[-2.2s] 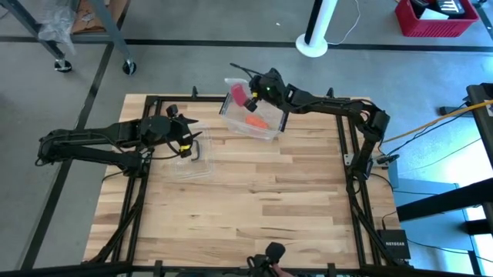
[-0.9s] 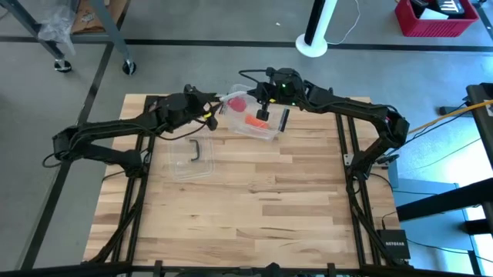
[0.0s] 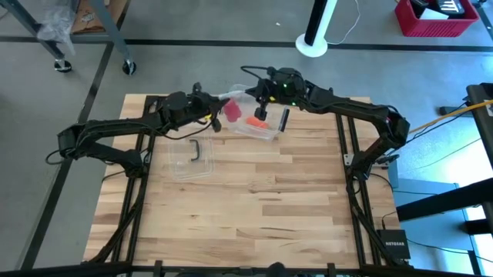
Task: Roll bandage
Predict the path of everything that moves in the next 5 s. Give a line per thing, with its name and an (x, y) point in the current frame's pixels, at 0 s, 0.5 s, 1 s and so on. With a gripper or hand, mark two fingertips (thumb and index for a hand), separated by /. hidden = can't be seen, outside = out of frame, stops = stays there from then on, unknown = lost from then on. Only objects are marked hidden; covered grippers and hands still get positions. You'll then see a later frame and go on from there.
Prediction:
pink bandage roll in clear bag: (233, 109) (255, 109) (264, 109) (264, 109) (264, 108) (261, 109) (262, 112) (261, 117) (256, 121) (253, 122) (247, 112)
hand on the right: outside outside (291, 271)/(293, 258) (287, 269)/(289, 256) (282, 274)/(285, 265) outside outside outside outside outside outside
robot's left gripper: (230, 99)/(230, 99) (230, 91)/(230, 91) (232, 100)/(233, 102) (228, 106)/(231, 113) (228, 106)/(231, 113) (235, 108)/(237, 115) (239, 110)/(241, 117) (237, 104)/(239, 112) (240, 110)/(242, 118) (242, 115)/(242, 115) (230, 94)/(230, 94)
robot's right gripper: (246, 91)/(246, 91) (272, 75)/(277, 68) (268, 88)/(271, 81) (257, 92)/(260, 86) (258, 95)/(258, 95) (261, 90)/(261, 90) (265, 98)/(265, 97) (266, 102)/(266, 102) (256, 107)/(256, 107) (254, 107)/(254, 106) (280, 84)/(284, 76)

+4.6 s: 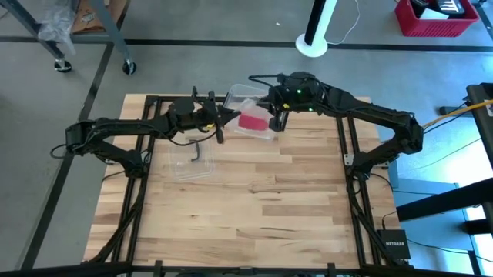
pink bandage roll in clear bag: (253, 122) (246, 109) (239, 97) (236, 104) (238, 112) (237, 114) (235, 114) (232, 114) stops
robot's left gripper: (241, 113)/(241, 113) (229, 91)/(229, 91) (233, 95)/(233, 95) (227, 95)/(227, 95) (231, 99)/(231, 99) (232, 103)/(233, 103) (226, 99)/(232, 105) (246, 98)/(250, 106) (259, 98)/(262, 106) (258, 108)/(261, 115) (255, 112)/(257, 119)
robot's right gripper: (255, 105)/(256, 103) (283, 83)/(288, 75) (288, 80)/(293, 73) (287, 87)/(292, 81) (287, 88)/(291, 82) (285, 93)/(289, 87) (284, 95)/(288, 88) (286, 102)/(289, 95) (284, 109)/(287, 103) stops

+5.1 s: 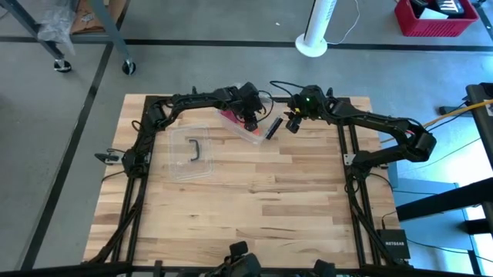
orange bandage roll in clear bag: (250, 125) (250, 124) (249, 123) (250, 112) (257, 87) (264, 79) (270, 82) (273, 81) (269, 81) (262, 86) (255, 94)
robot's left gripper: (254, 114)/(256, 121) (254, 119)/(254, 121) (256, 116)/(256, 116) (252, 102)/(252, 102) (255, 76)/(255, 76) (267, 69)/(267, 69) (271, 74)/(271, 74) (272, 76)/(272, 76) (269, 79)/(269, 79) (250, 84)/(250, 84) (230, 91)/(231, 99)
robot's right gripper: (284, 112)/(288, 106) (284, 112)/(288, 106) (284, 112)/(288, 106) (284, 112)/(288, 106) (282, 107)/(285, 101) (277, 109)/(280, 102) (269, 105)/(274, 99) (268, 98)/(274, 92) (274, 93)/(275, 92) (276, 92)/(276, 92) (269, 92)/(269, 92)

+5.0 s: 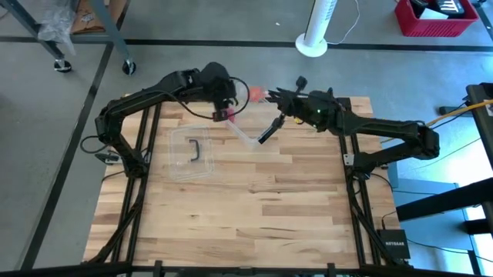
orange bandage roll in clear bag: (255, 94) (249, 101) (243, 108) (239, 114) (240, 117) (240, 118) (241, 117) (244, 112) (248, 108) stops
clear plastic box with black latches: (246, 117) (246, 116) (246, 115) (246, 115) (246, 115) (246, 115) (246, 114) (249, 109) (255, 104) stops
robot's left gripper: (230, 91)/(231, 99) (217, 86)/(219, 93) (212, 88)/(215, 93) (212, 88)/(214, 94) (212, 88)/(214, 94) (212, 97)/(214, 103) (216, 117)/(217, 123) (216, 126)/(217, 132) (206, 133)/(208, 139) (195, 153)/(197, 159) (193, 175)/(194, 180)
robot's right gripper: (269, 92)/(269, 92) (263, 91)/(263, 91) (246, 90)/(246, 90) (241, 103)/(241, 103) (234, 111)/(234, 106) (243, 109)/(245, 97) (250, 158)/(249, 148) (251, 134)/(253, 126) (267, 119)/(269, 113) (257, 167)/(257, 158) (258, 183)/(258, 174)

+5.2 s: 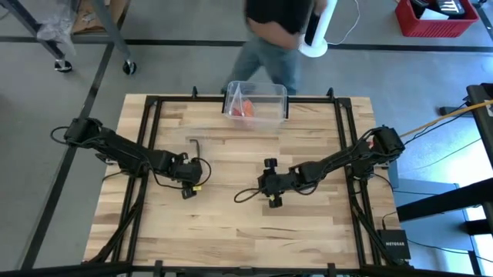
clear lid with black handle: (191, 152) (190, 150) (215, 139) (236, 129) (241, 126) (243, 126) (243, 126) (260, 103) (270, 90) (266, 94) (263, 94)
robot's left gripper: (193, 176)/(194, 181) (195, 175)/(195, 176) (215, 171)/(215, 171) (226, 162)/(226, 162) (231, 160)/(231, 160) (234, 161)/(234, 161) (234, 160)/(234, 161) (207, 108)/(211, 118) (192, 83)/(197, 92) (205, 96)/(209, 103) (214, 103)/(217, 110)
robot's right gripper: (259, 187)/(258, 178) (261, 187)/(261, 178) (274, 183)/(274, 173) (259, 169)/(262, 160) (251, 149)/(255, 140) (240, 136)/(245, 128) (240, 133)/(241, 132) (250, 105)/(251, 104) (282, 81)/(283, 78) (278, 90)/(278, 88) (268, 94)/(268, 92)

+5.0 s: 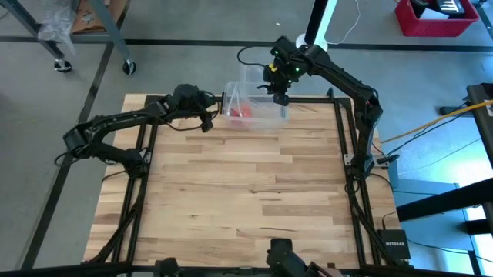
clear lid with black handle: (263, 94) (257, 94) (253, 98) stops
hand on the right: (312, 275)/(320, 269) (296, 272)/(300, 263) (285, 269)/(287, 259) (279, 266)/(282, 256) (276, 264)/(277, 253) (274, 262)/(272, 251) (273, 262)/(270, 251) (271, 262)/(269, 251) (270, 262)/(268, 251) stops
robot's right gripper: (268, 94)/(268, 92) (258, 90)/(258, 89) (253, 95)/(253, 94) (249, 102)/(249, 100) (249, 99)/(249, 98) (251, 98)/(251, 95) (248, 100)/(248, 98) (248, 100)/(248, 98) (248, 99)/(248, 97) (247, 100)/(247, 98) (247, 103)/(247, 101)

